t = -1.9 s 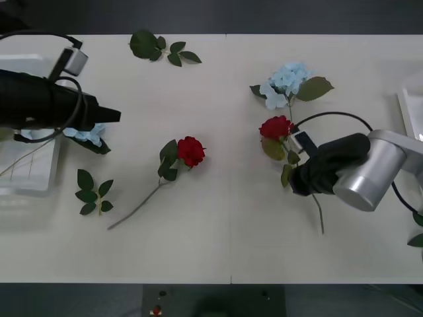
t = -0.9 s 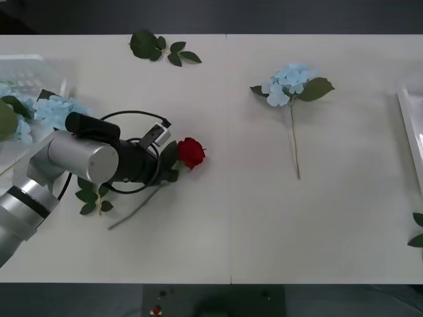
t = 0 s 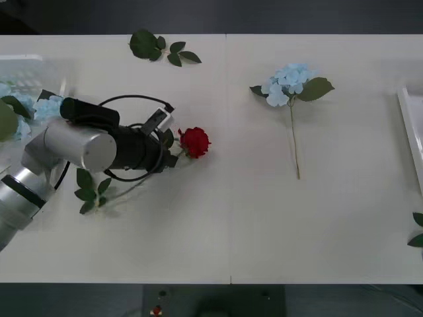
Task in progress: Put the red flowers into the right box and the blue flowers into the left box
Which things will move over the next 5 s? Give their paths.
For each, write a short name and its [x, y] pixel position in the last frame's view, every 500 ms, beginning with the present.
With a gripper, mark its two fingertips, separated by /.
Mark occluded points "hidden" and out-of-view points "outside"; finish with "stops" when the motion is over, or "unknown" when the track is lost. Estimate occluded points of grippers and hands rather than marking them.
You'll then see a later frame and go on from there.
red rose: [165, 160] [143, 115] [130, 125] [122, 147] [122, 147] [122, 147] [122, 147] [120, 115] [118, 84] [145, 74] [192, 76]
green leaf sprig: [92, 191] [93, 164] [97, 165] [95, 167] [95, 167] [95, 167] [95, 167] [109, 146] [123, 126] [157, 125] [192, 145]
robot's left gripper: [167, 152]/[167, 152] [142, 91]/[142, 91] [141, 100]/[130, 96] [140, 141]/[117, 125] [128, 150]/[103, 135] [149, 150]/[125, 136] [154, 149]/[138, 137] [155, 144]/[154, 144] [137, 77]/[136, 77] [140, 29]/[140, 30] [203, 53]/[203, 53]
robot's right gripper: outside outside outside [412, 114]/outside [327, 96]/[355, 88] [273, 107]/[301, 101] [263, 110]/[292, 101] [274, 112]/[303, 99] [281, 116]/[309, 102] [274, 118]/[302, 107] [286, 100]/[307, 92]

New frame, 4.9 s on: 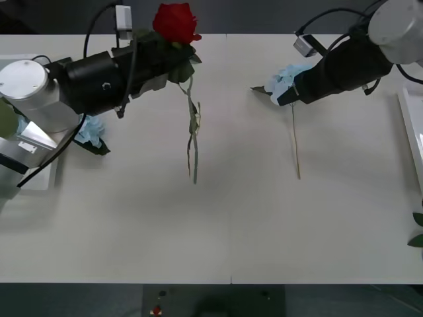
red rose: [181, 77] [228, 74] [240, 70] [240, 70] [240, 70] [240, 70] [237, 71] [231, 75] [245, 66] [363, 61] hidden
green leaf sprig: [194, 135] [187, 174] stops
robot's left gripper: [190, 49]/[189, 49] [237, 47]/[237, 48] [245, 40]/[245, 40] [245, 40]/[245, 40] [245, 40]/[245, 40] [244, 39]/[244, 40] [244, 39]/[244, 40] [232, 39]/[224, 52] [185, 102]/[169, 107] [145, 116]/[126, 108] [150, 117]/[131, 105]
robot's right gripper: [281, 102]/[304, 93] [302, 108]/[315, 100] [310, 121]/[313, 114] [292, 130]/[289, 123] [253, 132]/[253, 125] [234, 119]/[236, 114] [235, 116]/[235, 116] [236, 114]/[236, 114] [248, 109]/[249, 109] [372, 99]/[372, 99] outside

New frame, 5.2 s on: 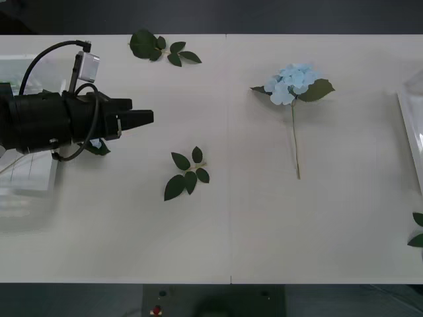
blue hydrangea: [292, 108] [292, 108] [292, 108] [292, 108] [292, 108] [292, 108] [292, 108] [292, 108] [292, 108] [286, 108] [281, 104]
robot's left gripper: [151, 115]/[133, 104] [146, 112]/[129, 104] [143, 112]/[125, 105] stops
robot's right gripper: outside outside outside [407, 112]/outside [349, 108]/[383, 109] [295, 109]/[328, 105] [275, 121]/[307, 117] [270, 116]/[301, 116] [274, 117]/[303, 115] [283, 115]/[289, 115] [281, 113]/[281, 113]

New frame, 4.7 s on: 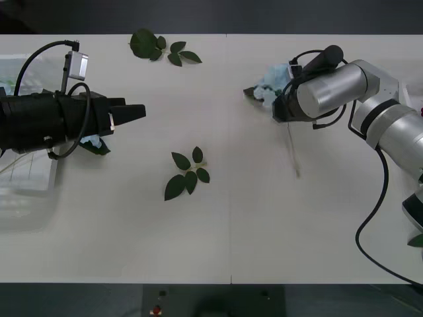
blue hydrangea: [283, 108] [280, 102] [276, 62] [241, 50] [215, 46] [214, 46] [188, 40] [156, 33] [131, 26] hidden hidden
robot's left gripper: [143, 109]/[126, 102] [142, 111]/[125, 104] [146, 112]/[129, 103] [201, 124]/[188, 122] [231, 134]/[215, 131] [231, 131]/[225, 131] [227, 129]/[227, 129] [209, 114]/[209, 114] [118, 95]/[118, 95] outside outside
robot's right gripper: [285, 113]/[285, 113] [282, 107]/[282, 107] [275, 69]/[275, 69] [235, 57]/[235, 57] [205, 51]/[205, 51] [204, 51]/[204, 51] [204, 51]/[204, 51] [210, 51]/[217, 54] [243, 63]/[251, 53] [275, 96]/[279, 81] [284, 100]/[290, 82]

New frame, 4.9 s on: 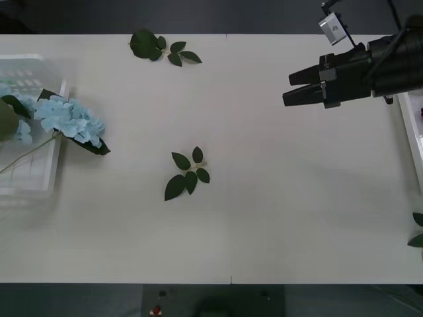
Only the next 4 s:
robot's left gripper: outside outside outside outside outside outside outside [84, 97]/[79, 88] [142, 120]/[135, 108]
robot's right gripper: [284, 97]/[289, 80] [286, 103]/[293, 83] [289, 105]/[297, 84] [310, 113]/[317, 86] stops

